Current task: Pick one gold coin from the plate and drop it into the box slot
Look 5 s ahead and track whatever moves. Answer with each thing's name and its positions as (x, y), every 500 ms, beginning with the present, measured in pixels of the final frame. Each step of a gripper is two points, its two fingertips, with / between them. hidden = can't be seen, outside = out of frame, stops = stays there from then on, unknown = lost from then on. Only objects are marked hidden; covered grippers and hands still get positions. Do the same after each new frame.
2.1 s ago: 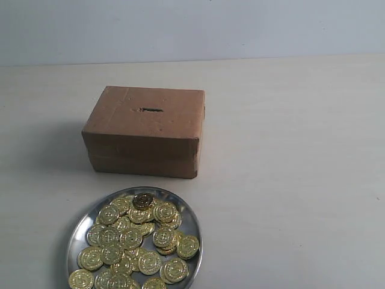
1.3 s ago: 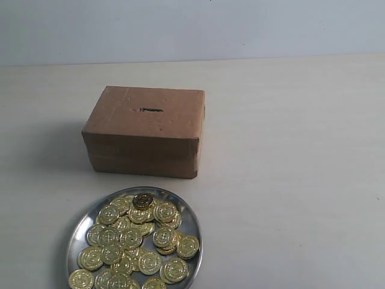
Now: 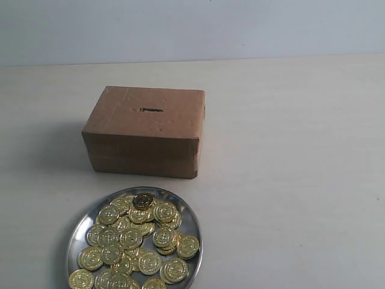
robot's right gripper: outside outside (270, 125)/(270, 125) (243, 90)/(244, 90) (252, 91)/(252, 91) (247, 89)/(247, 89) (196, 178)/(196, 177) (167, 239)/(168, 239) (164, 249)/(170, 240) (150, 234)/(175, 210) (152, 245)/(174, 217)

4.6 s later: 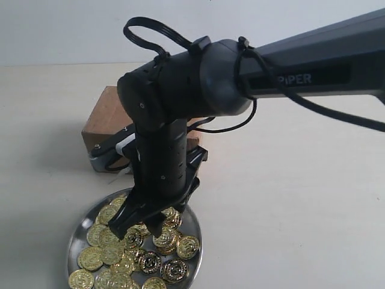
robot's right gripper: (152, 236)/(176, 212) (152, 244)/(174, 217) (152, 247)/(174, 220) (153, 250)/(175, 223) (148, 254)/(170, 226) (149, 255)/(171, 227) (153, 252)/(170, 230) (140, 232)/(158, 211) (113, 260)/(129, 231) (105, 269)/(123, 232) (142, 288)/(153, 249)

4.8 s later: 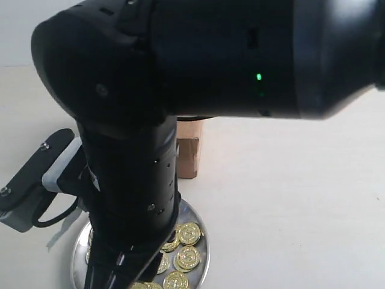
robot's left gripper: outside outside outside (14, 198)/(14, 197) (53, 186)/(53, 162) (90, 198)/(94, 175) (126, 197)/(131, 182) (127, 194)/(133, 181) (127, 193)/(136, 179) (135, 192)/(141, 180) (137, 185)/(140, 180)
robot's right gripper: (132, 281)/(148, 243) (132, 287)/(141, 249) (131, 244)/(137, 206) (141, 217)/(147, 177) (142, 212)/(148, 171) (140, 211)/(146, 170) (137, 208)/(144, 168) (139, 208)/(146, 167) (128, 205)/(135, 165) (125, 205)/(133, 164) (113, 203)/(122, 163)

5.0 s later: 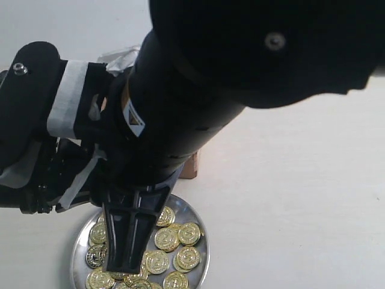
robot's left gripper: (137, 185)/(140, 180) (138, 180)/(139, 180) (136, 175)/(136, 175) (125, 121)/(126, 122) (127, 81)/(128, 82) (150, 97)/(150, 98) (156, 107)/(156, 108) (152, 105)/(152, 106) (152, 105)/(152, 106) (154, 100)/(152, 110) (156, 94)/(156, 96)
robot's right gripper: (113, 203)/(122, 163) (113, 201)/(123, 161) (141, 217)/(161, 154) (183, 232)/(206, 170) (181, 237)/(205, 175) (174, 254)/(201, 190) (173, 257)/(200, 192) (173, 257)/(200, 192) (173, 257)/(200, 192) (173, 257)/(200, 192) (170, 255)/(198, 191)

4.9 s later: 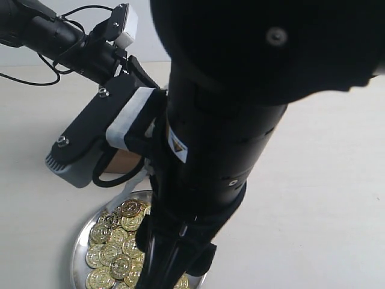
robot's left gripper: (159, 92)/(159, 100) (118, 56)/(118, 56) (80, 61)/(80, 62) (3, 18)/(3, 19) outside outside (14, 232)/(14, 233) (3, 237)/(4, 237) outside outside outside
robot's right gripper: (173, 257)/(201, 192) (204, 104)/(247, 51) outside outside outside outside outside outside outside outside outside

